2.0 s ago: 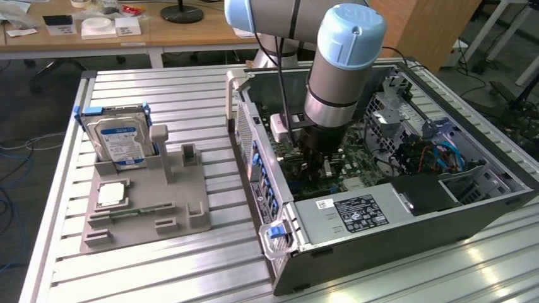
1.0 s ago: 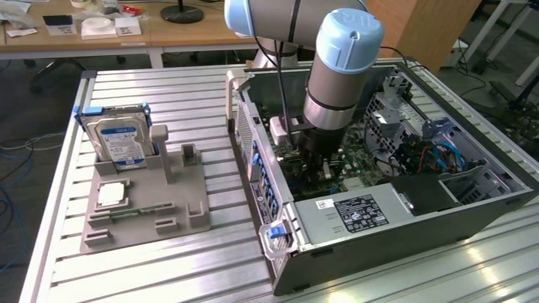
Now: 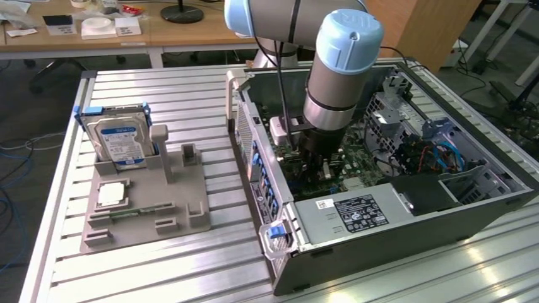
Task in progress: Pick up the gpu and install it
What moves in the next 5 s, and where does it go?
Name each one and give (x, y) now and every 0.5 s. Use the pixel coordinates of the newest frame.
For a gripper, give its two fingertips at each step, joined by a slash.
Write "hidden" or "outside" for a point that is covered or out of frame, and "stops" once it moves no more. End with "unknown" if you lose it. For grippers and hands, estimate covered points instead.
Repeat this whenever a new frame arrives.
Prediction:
gripper: (305, 177)/(308, 184) (305, 175)/(309, 185) (307, 171)/(311, 181) (309, 167)/(313, 177) (311, 161)/(316, 172) (314, 156)/(318, 166) (316, 151)/(321, 161) (316, 151)/(321, 160) (318, 155)/(319, 157) stops

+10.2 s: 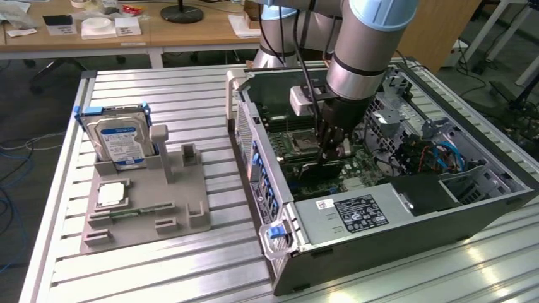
gripper: (321, 161)/(321, 162) (321, 161)/(321, 161) (322, 156)/(322, 156) (315, 157)/(315, 157) (309, 158)/(309, 158) (304, 159)/(304, 160) (304, 164)/(305, 164) (304, 165)/(304, 166) (301, 167)/(301, 167) (299, 167)/(299, 167) (296, 168)/(296, 168)

